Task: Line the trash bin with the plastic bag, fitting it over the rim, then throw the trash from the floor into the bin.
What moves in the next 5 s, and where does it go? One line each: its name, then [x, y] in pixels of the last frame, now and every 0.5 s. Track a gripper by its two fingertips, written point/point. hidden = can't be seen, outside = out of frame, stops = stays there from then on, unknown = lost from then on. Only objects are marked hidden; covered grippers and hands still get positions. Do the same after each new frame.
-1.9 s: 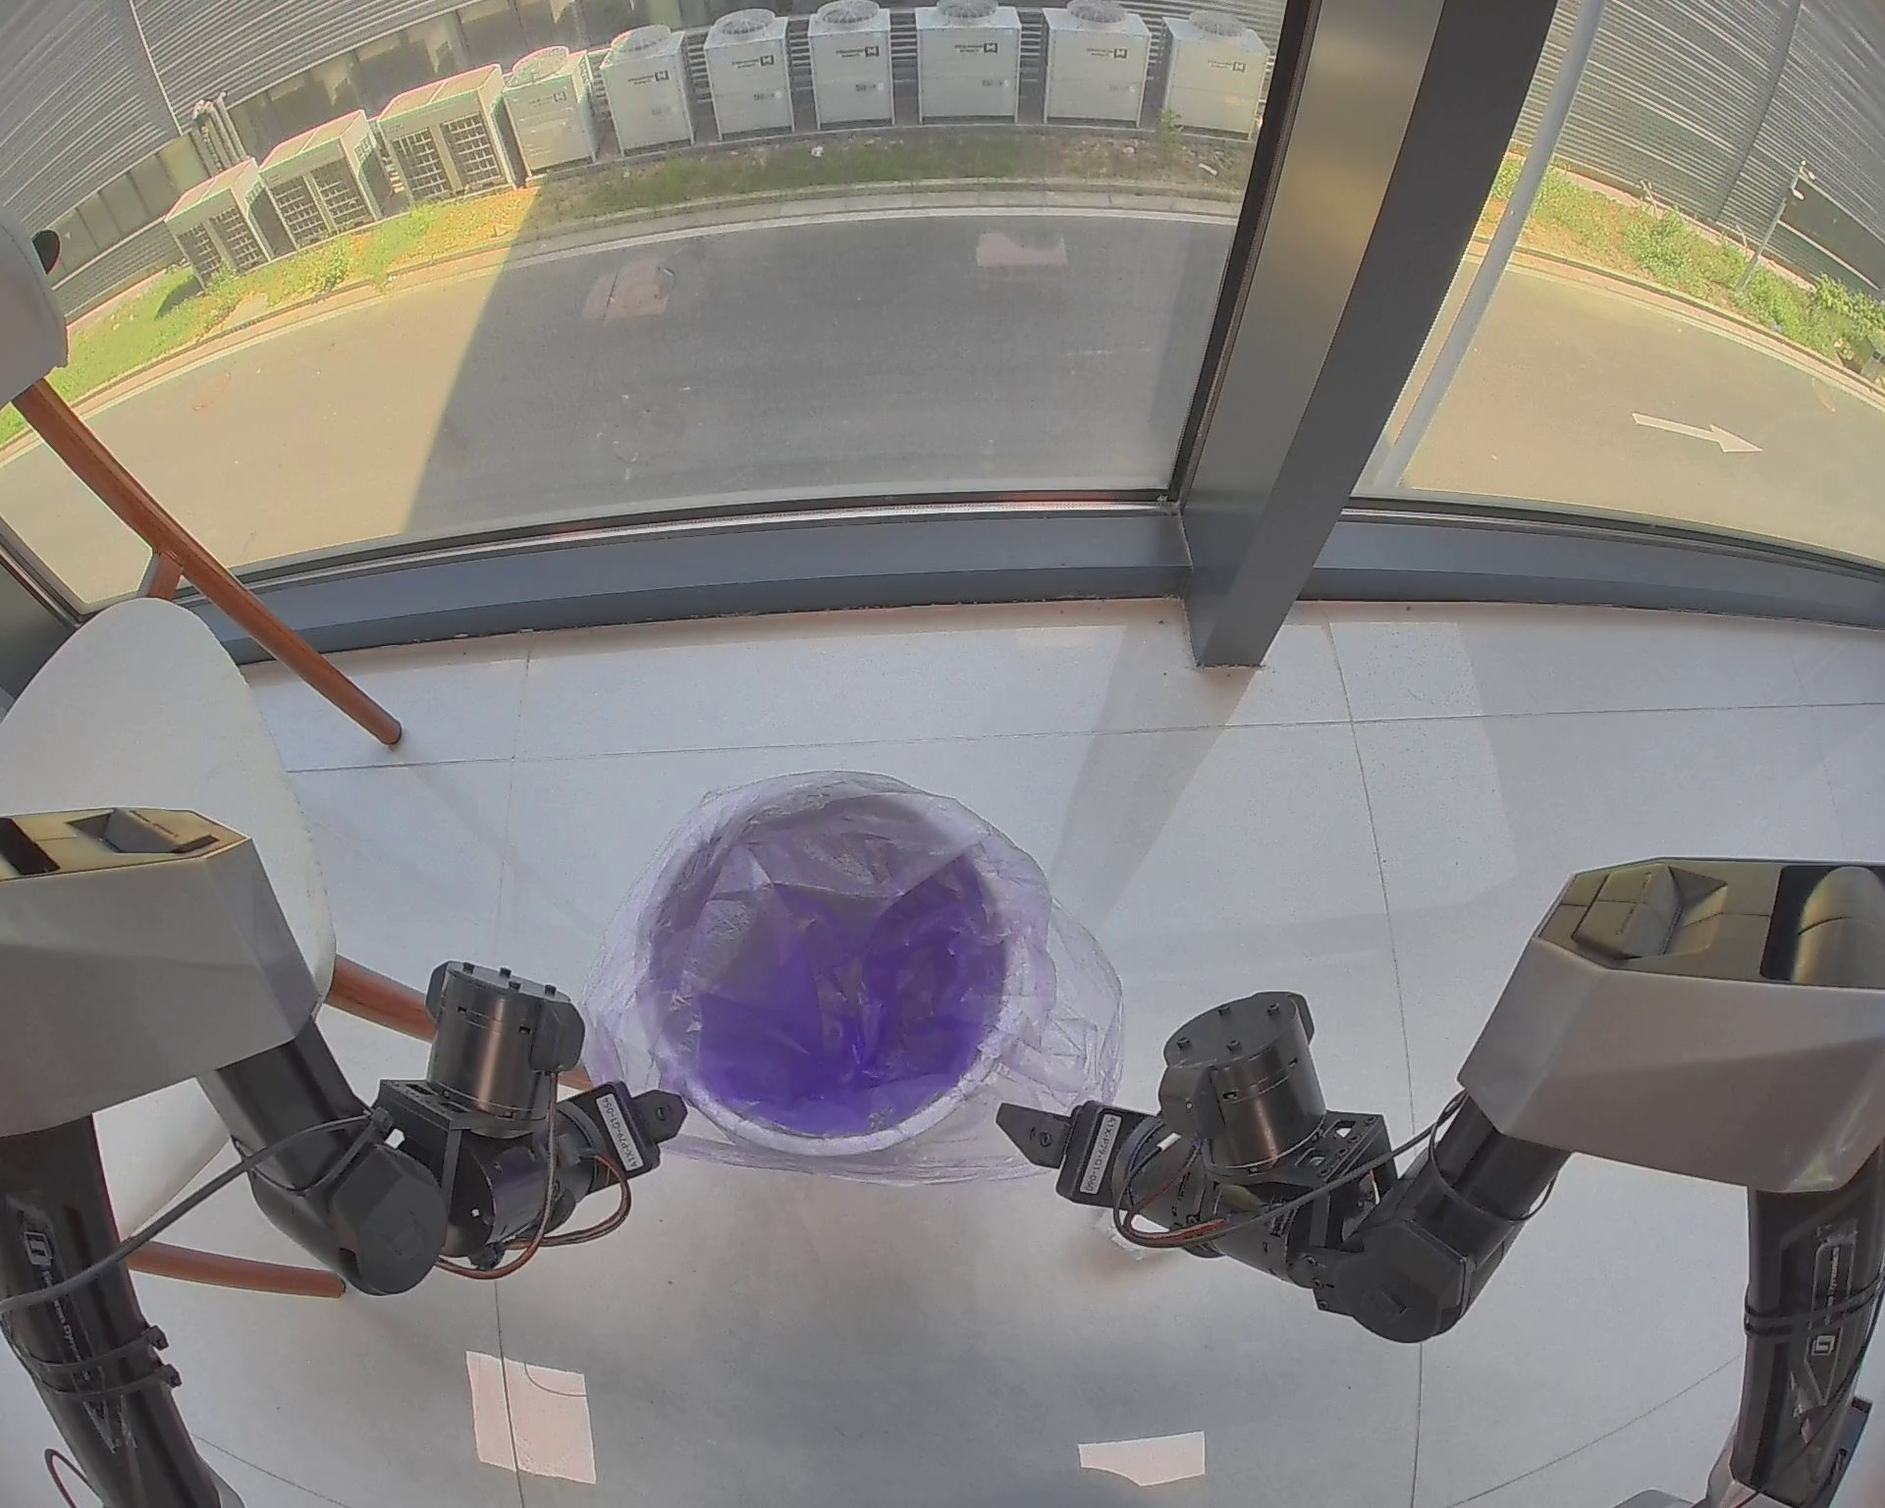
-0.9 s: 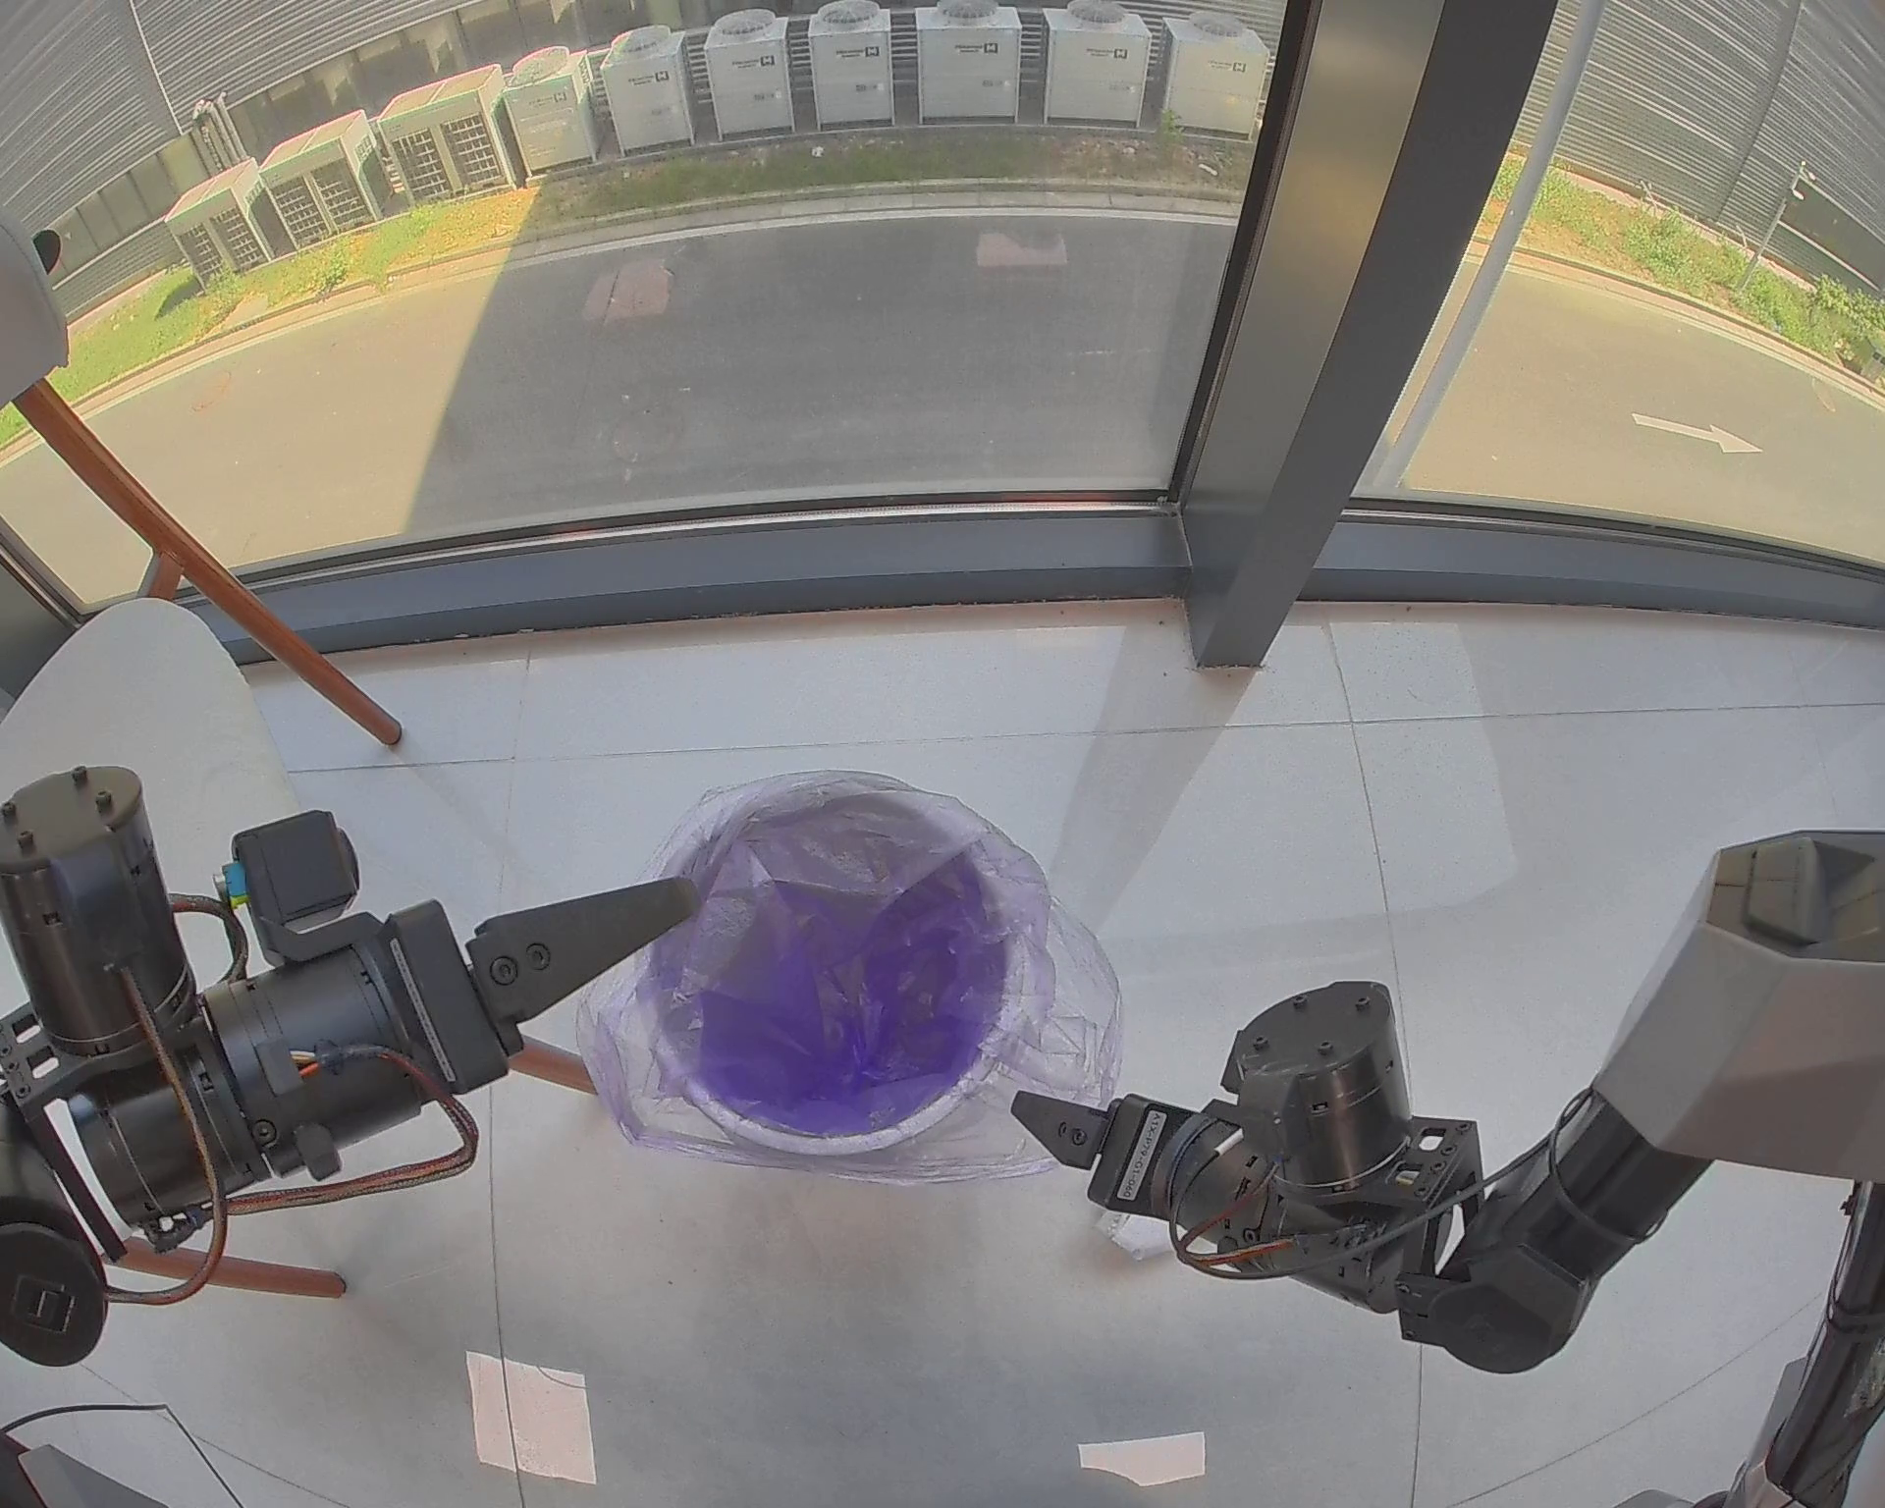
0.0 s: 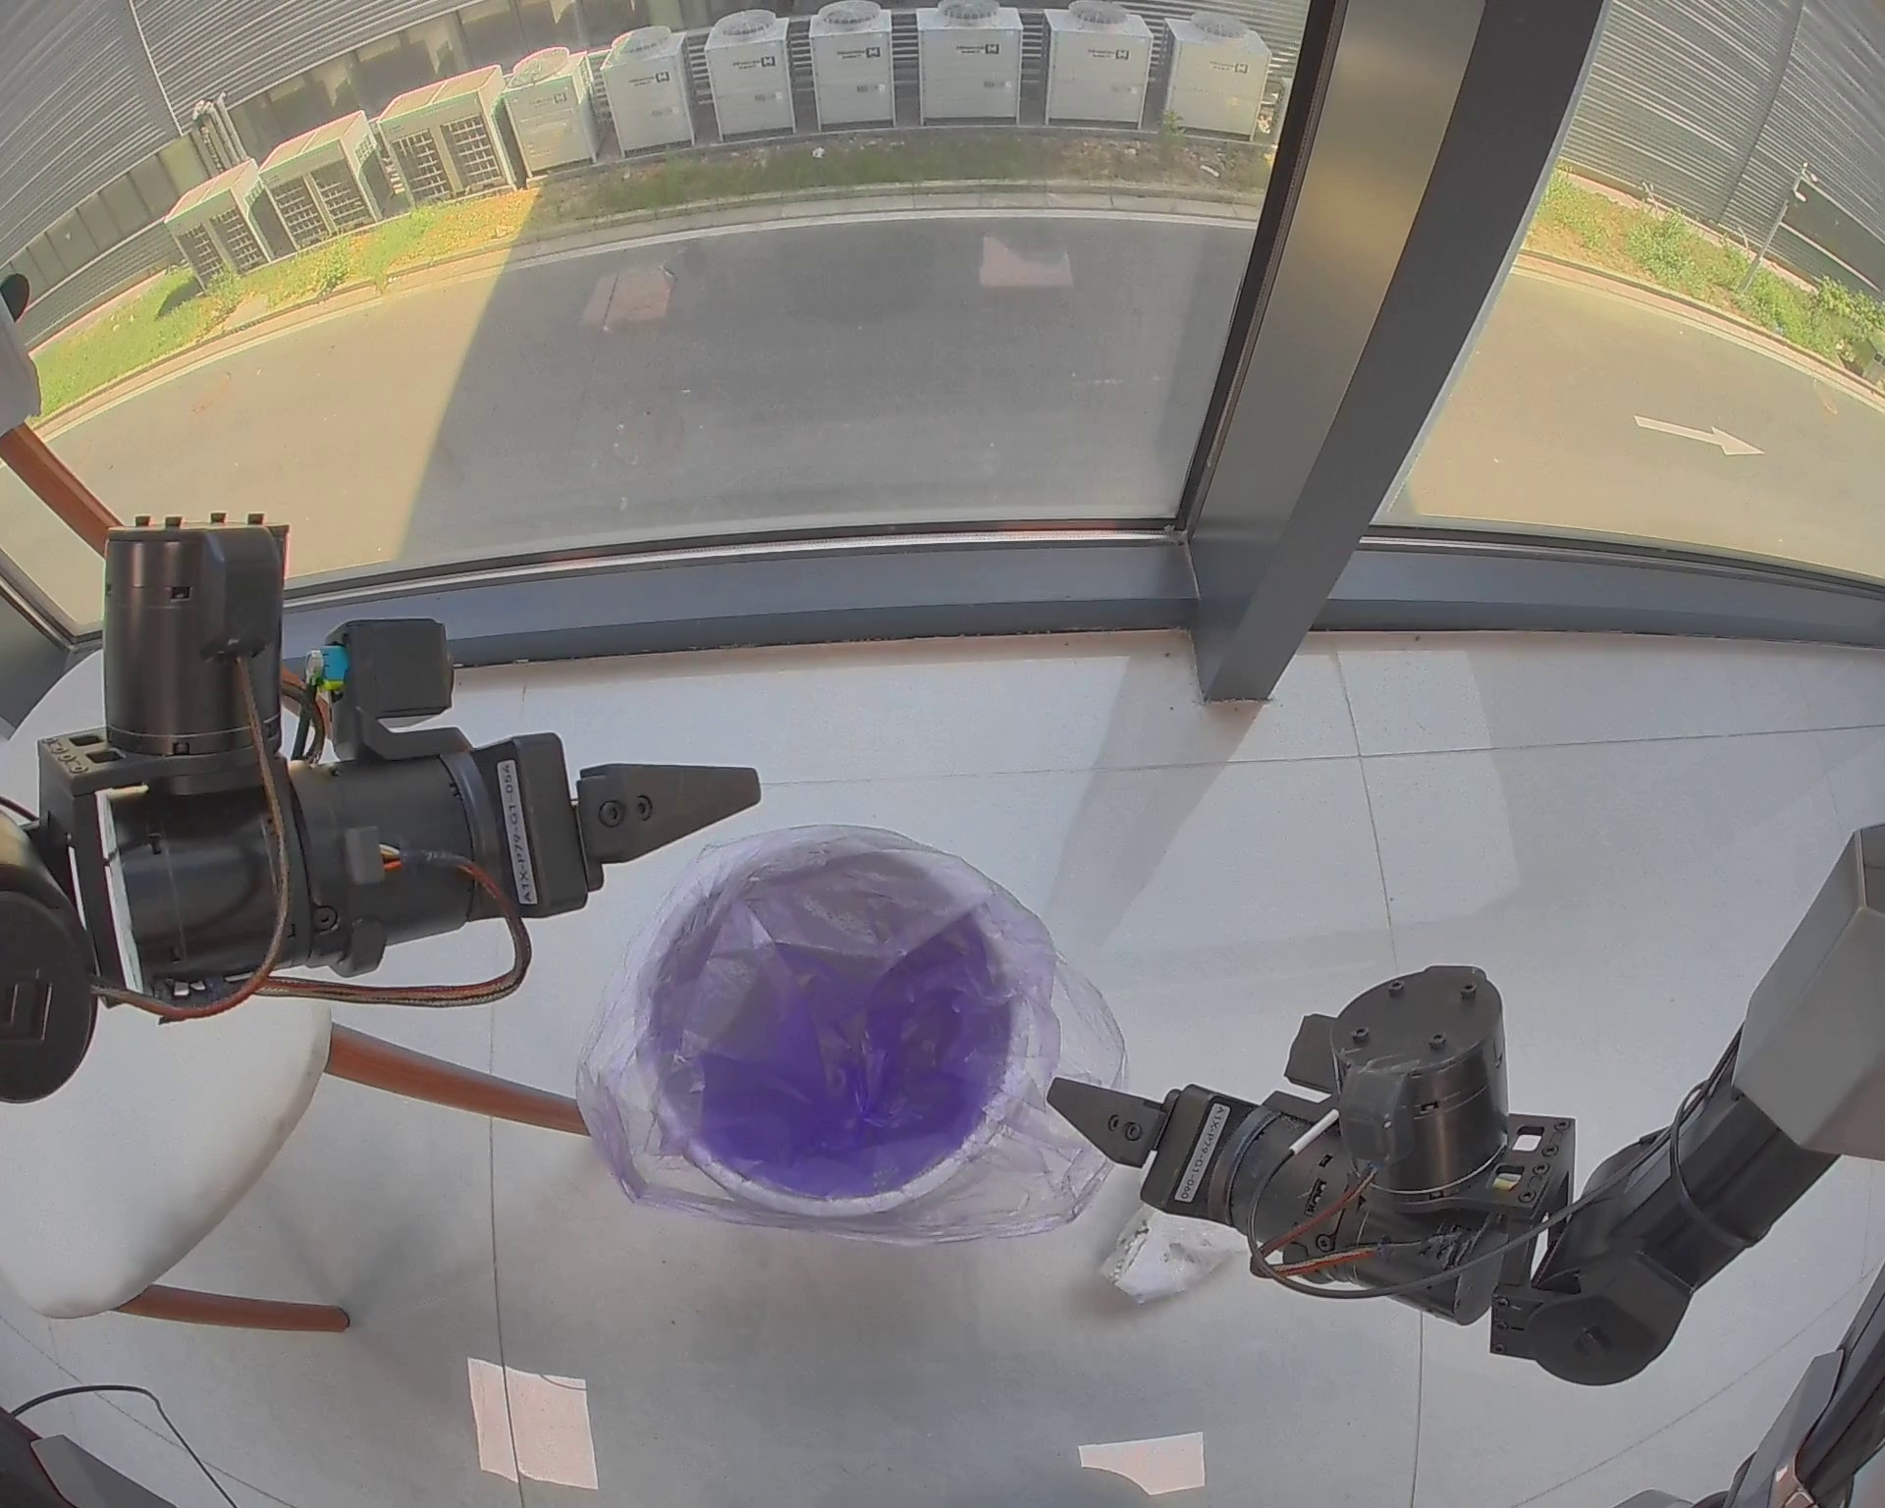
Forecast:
robot's left gripper: [587, 811]/[743, 785] [600, 887]/[762, 940] [571, 882]/[714, 937] [571, 927]/[702, 980] [636, 942]/[643, 945] [605, 933]/[612, 935] [623, 913]/[629, 915] [550, 896]/[679, 933] [507, 845]/[638, 875] [472, 872]/[609, 908] [489, 861]/[628, 891]

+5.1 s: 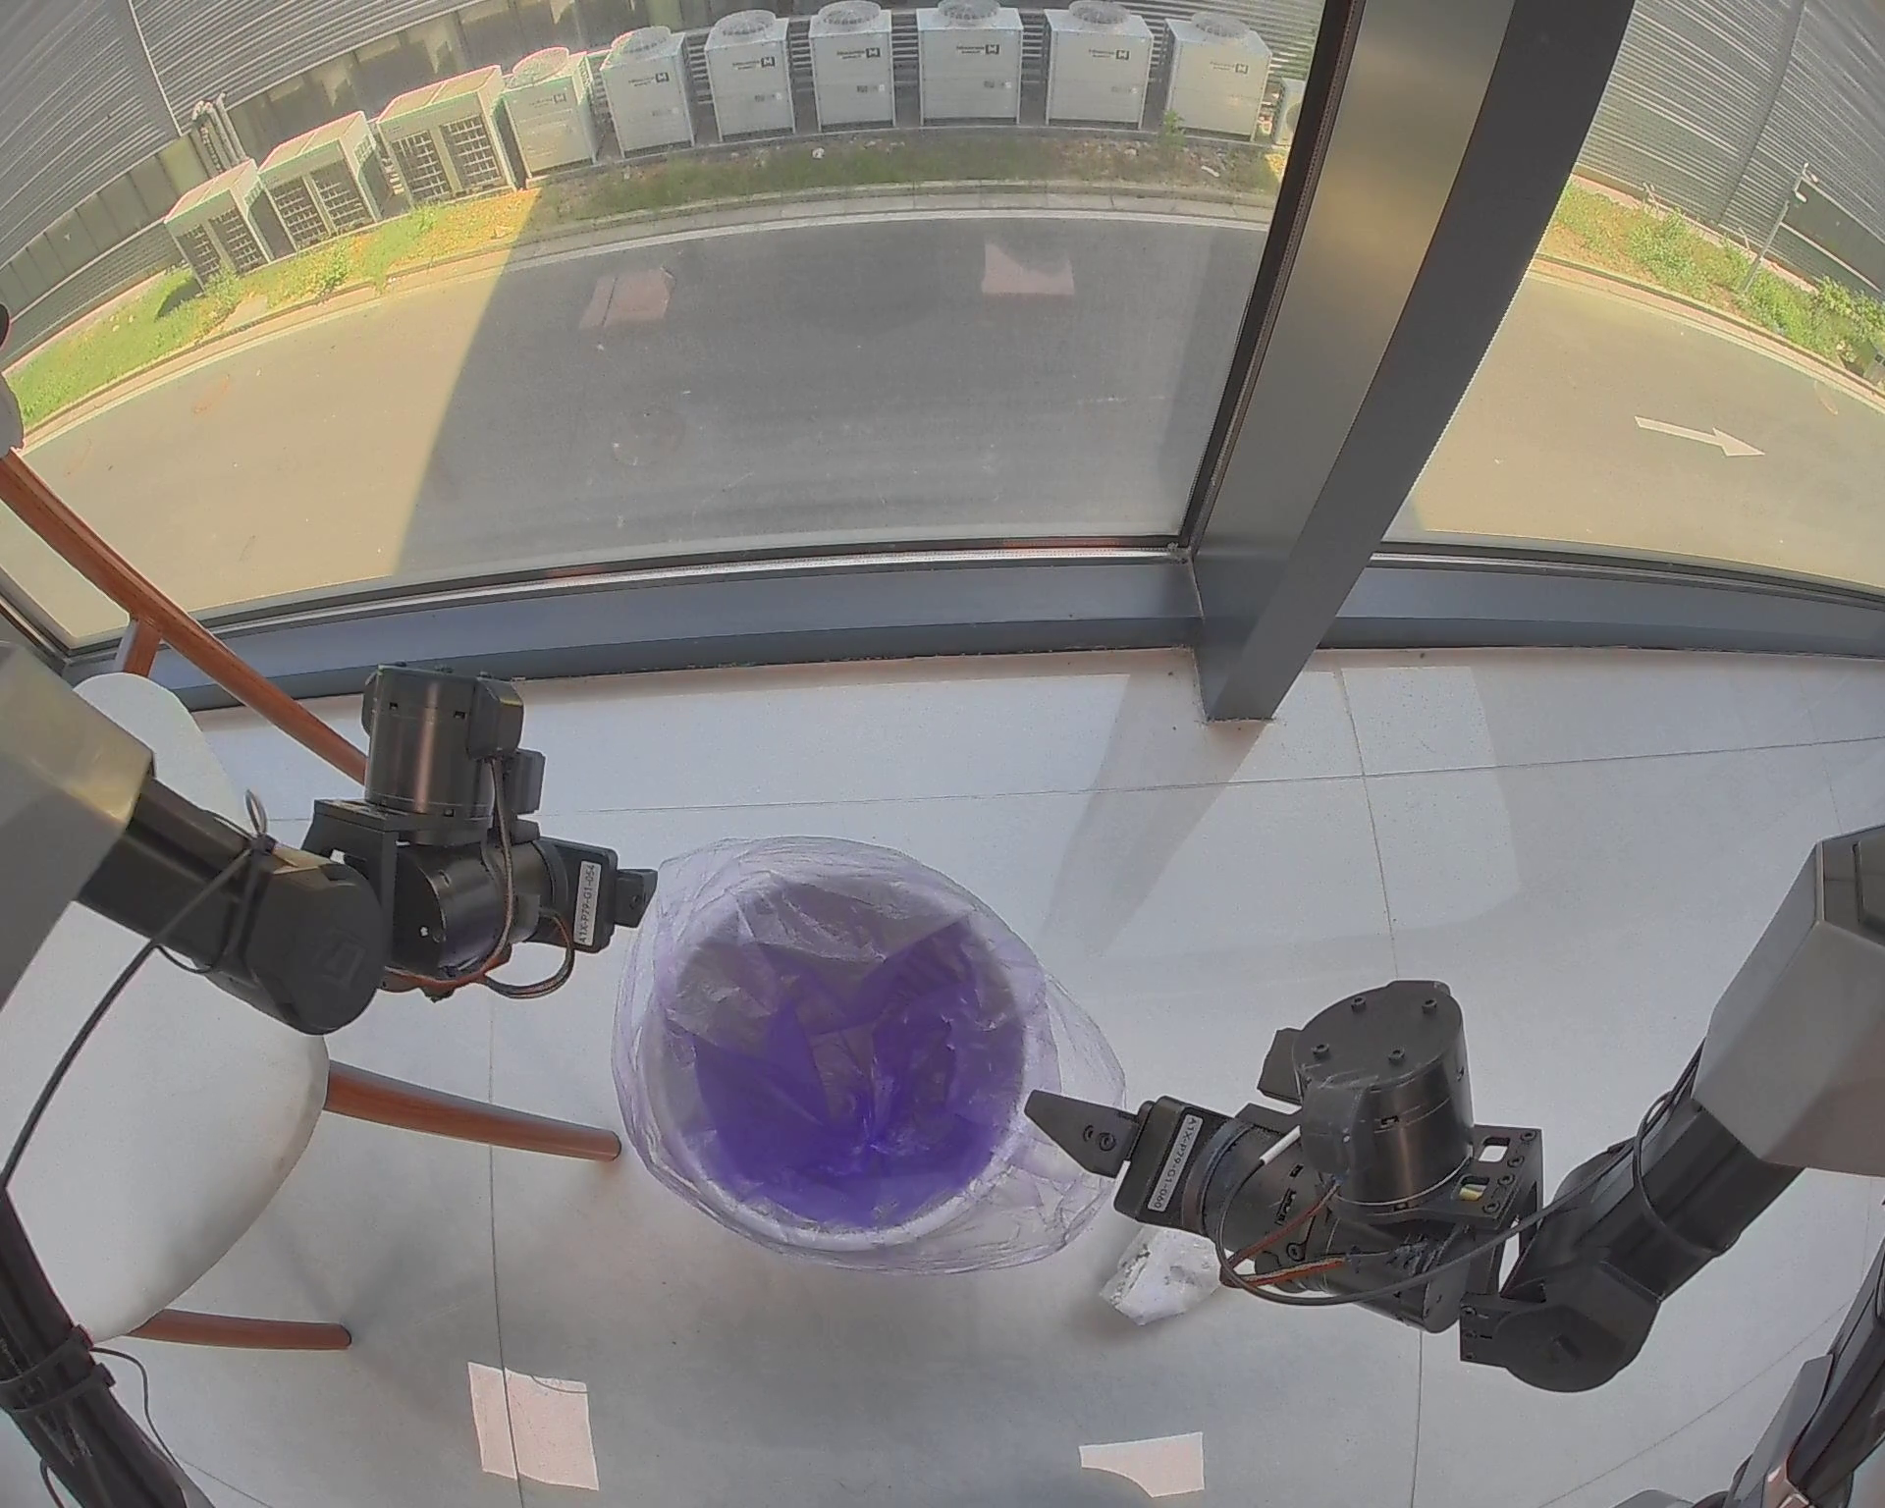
purple plastic bag: [857, 1057] [860, 1057] [860, 1022] [858, 887] [858, 840] [859, 816] [860, 791] [860, 764] [860, 738] stops
round white trash bin: [848, 1060] [848, 1060] [848, 1022] [848, 890] [849, 842] [851, 817] [851, 791] [851, 764] [851, 738] stops
crumpled white paper: [1175, 1255] [1175, 1255] [1175, 1222] [1173, 1112] [1170, 1073] [1168, 1052] [1165, 1031] [1162, 1007] [1159, 984] [1159, 977] [1192, 923]
robot's left gripper: [493, 852]/[638, 879] [471, 901]/[653, 875] [410, 1036]/[536, 1016] [375, 976]/[491, 955] [307, 846]/[419, 817] [299, 785]/[407, 758] [262, 748]/[363, 707] [243, 750]/[350, 721] [228, 756]/[336, 724] [219, 733]/[327, 691] [183, 712]/[287, 654]
robot's right gripper: [1037, 1105]/[1170, 1148] [1083, 1057]/[1205, 1108] [1228, 1042]/[1342, 1088] [1274, 958]/[1384, 1010] [1340, 969]/[1453, 985] [1268, 1010]/[1374, 1016] [1196, 1041]/[1300, 1042] [1154, 985]/[1258, 987] [1147, 939]/[1248, 933] [1187, 944]/[1197, 944] [1218, 891]/[1227, 891]

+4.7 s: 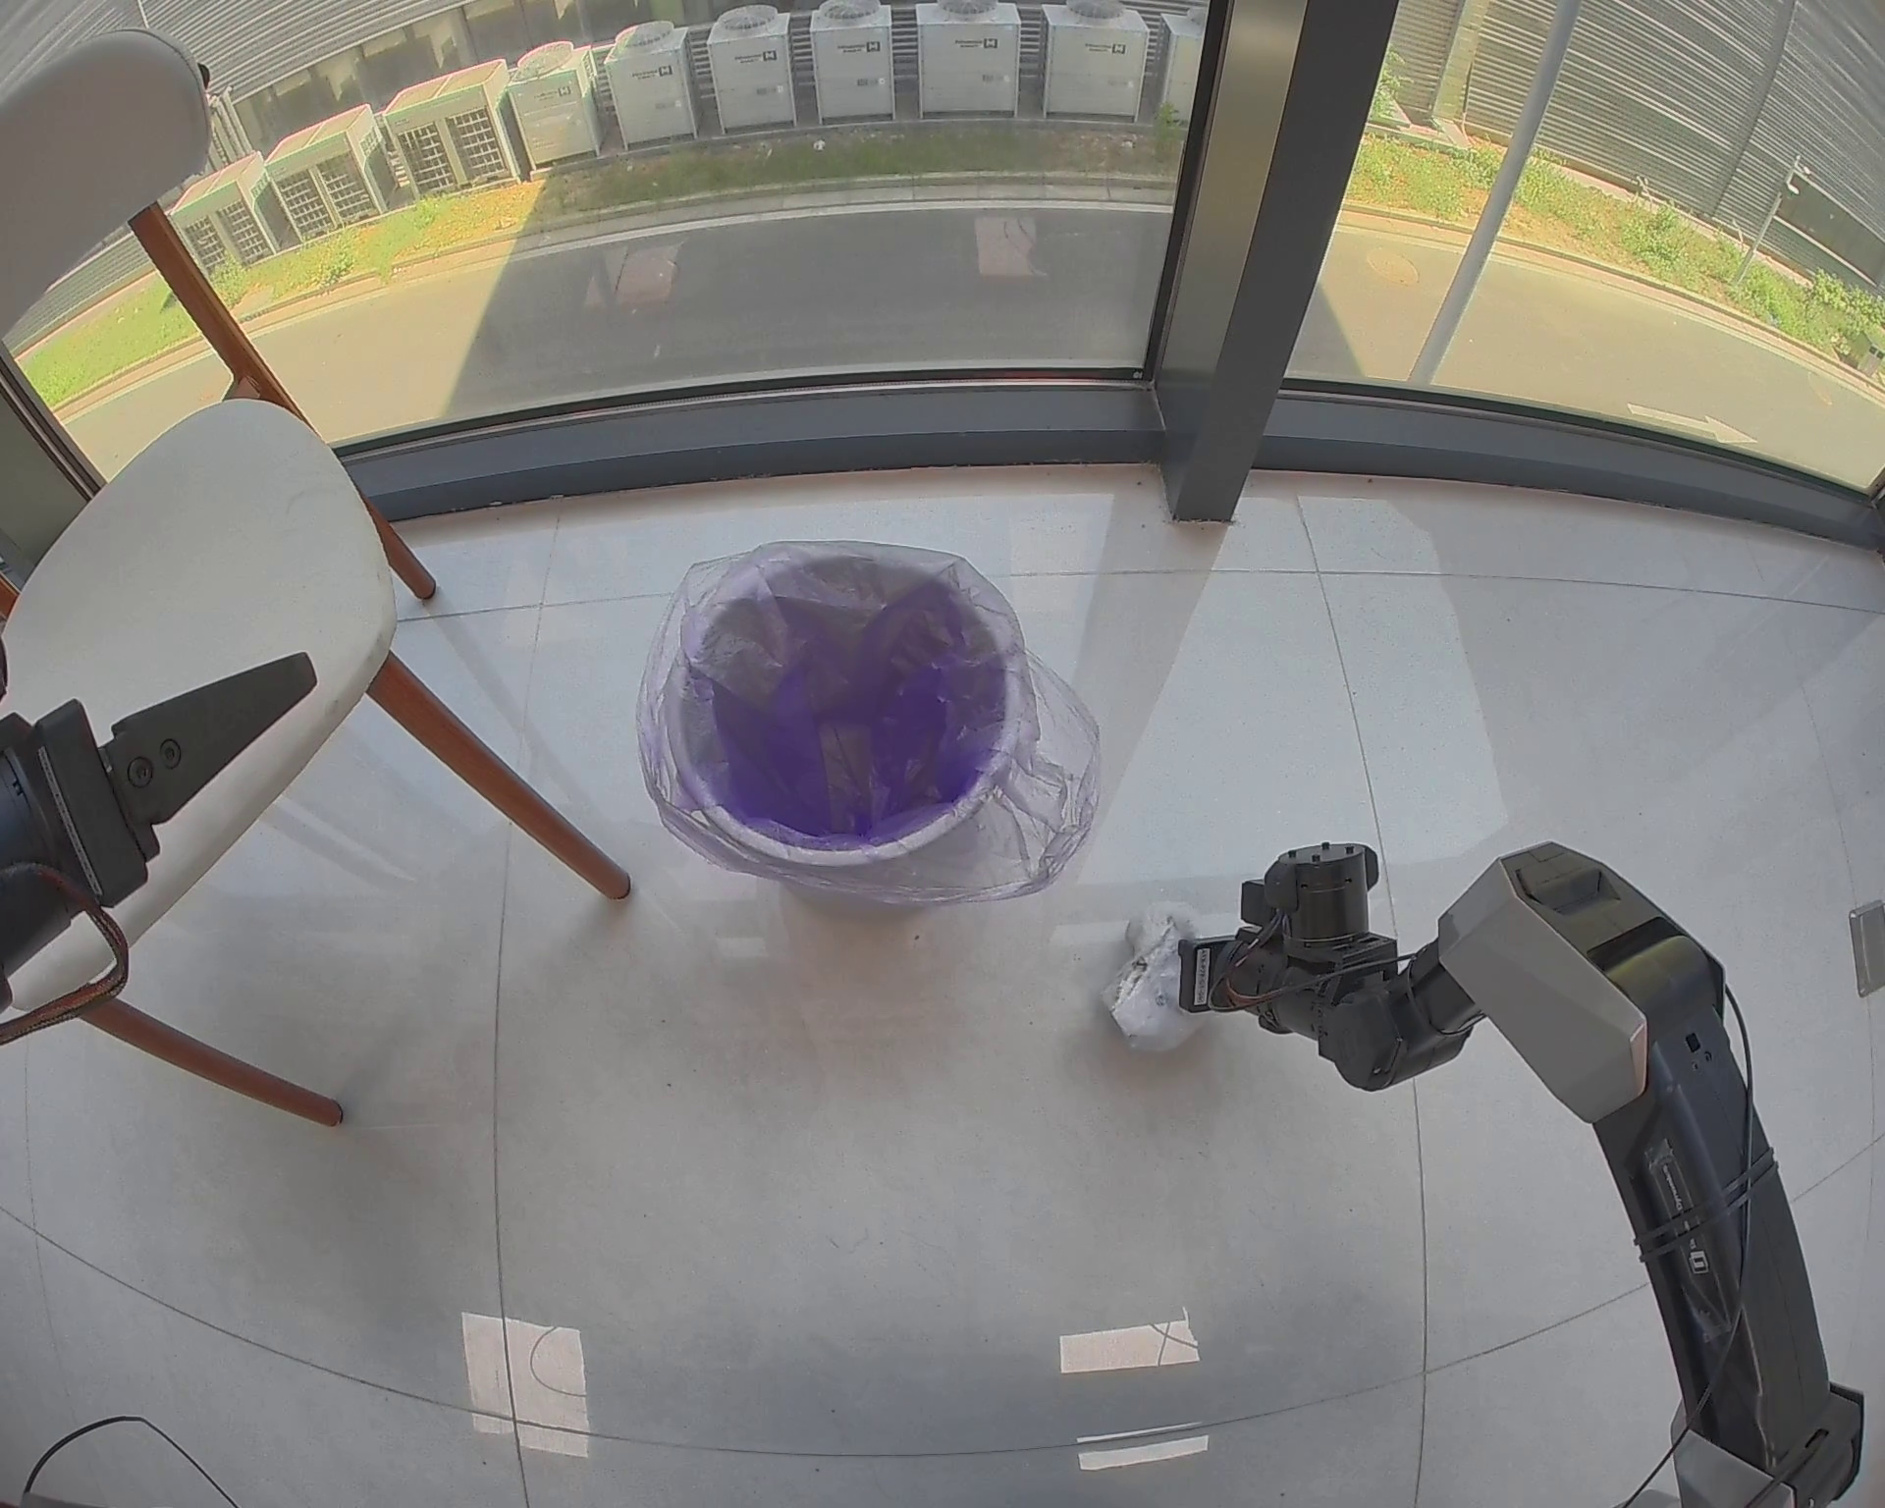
purple plastic bag: [860, 727] [860, 727] [858, 791] [855, 855] [894, 965] [959, 1085] [1012, 1121] [1020, 1126] [1023, 1122] [1029, 1118] [1035, 1109]
round white trash bin: [851, 727] [851, 727] [850, 791] [849, 855] [889, 968] [955, 1092] [1016, 1132] [1028, 1140] [1031, 1140] [1035, 1139] [1044, 1132]
crumpled white paper: [1160, 978] [1214, 887] [1201, 936] [1189, 985] [1151, 1032] [1102, 1088] [1075, 1180] [996, 1137] [981, 1118] [988, 1114] [1006, 1118]
robot's left gripper: [195, 721]/[301, 670] [179, 686]/[280, 624] [176, 595]/[273, 517] [180, 564]/[279, 480] [174, 556]/[275, 474] [180, 560]/[286, 494] [181, 569]/[287, 505] [183, 617]/[289, 563] [177, 628]/[281, 576] [171, 630]/[275, 577] [171, 641]/[275, 591]
robot's right gripper: [1188, 947]/[1196, 946] [1239, 849]/[1249, 850] [1297, 946]/[1308, 946] [1248, 903]/[1259, 903] [1179, 938]/[1191, 937] [1133, 1024]/[1144, 1021] [1114, 1162]/[1125, 1157] [1012, 1090]/[1022, 1087] [1015, 1062]/[1026, 1059] [1007, 1072]/[1016, 1068] [951, 1047]/[1069, 999]

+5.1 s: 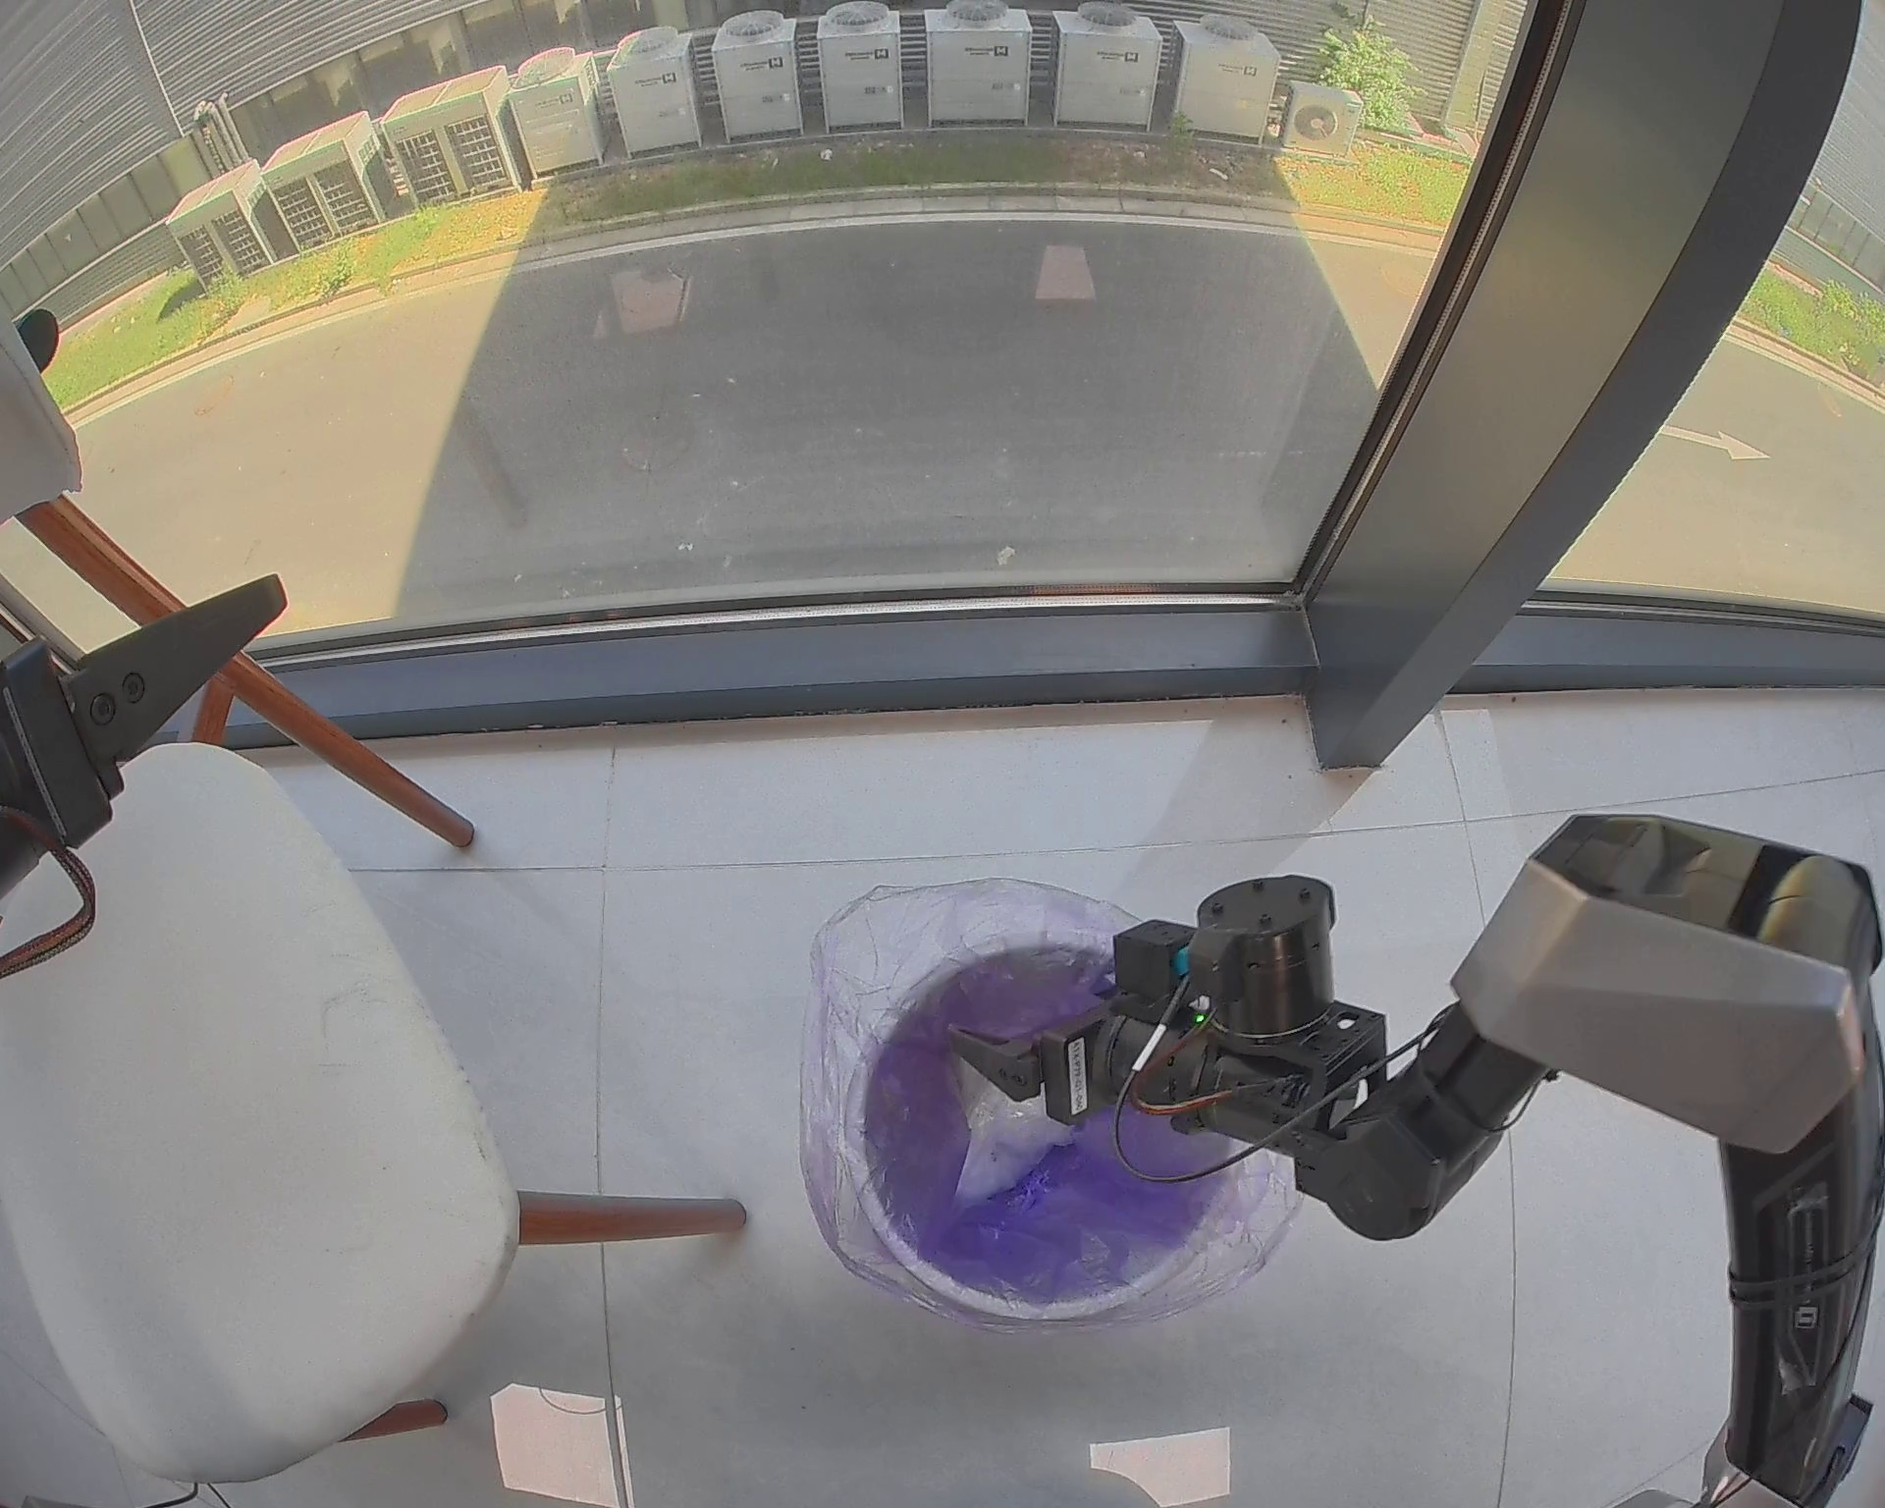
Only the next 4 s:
purple plastic bag: [1037, 1107] [1037, 1129] [1031, 1125] [1031, 1125] [1031, 1125] [1031, 1125] [1029, 1080] [1027, 1023] [1025, 966]
round white trash bin: [1046, 1131] [1037, 1147] [1031, 1140] [1031, 1140] [1031, 1140] [1031, 1140] [1029, 1094] [1026, 1037] [1023, 980]
crumpled white paper: [1010, 1119] [1004, 1131] [998, 1131] [998, 1131] [998, 1131] [998, 1131] [997, 1093] [995, 1044] [993, 996]
robot's left gripper: [168, 642]/[271, 592] [101, 726]/[188, 692] [58, 946]/[136, 956] [93, 1182]/[184, 1227] [88, 1257]/[208, 1308] [93, 1274]/[226, 1329] stops
robot's right gripper: [959, 1032]/[1079, 983] [1211, 864]/[1335, 833] [1710, 815]/[1798, 837] [1830, 1126]/outside [1772, 1264]/[1873, 1194] stops

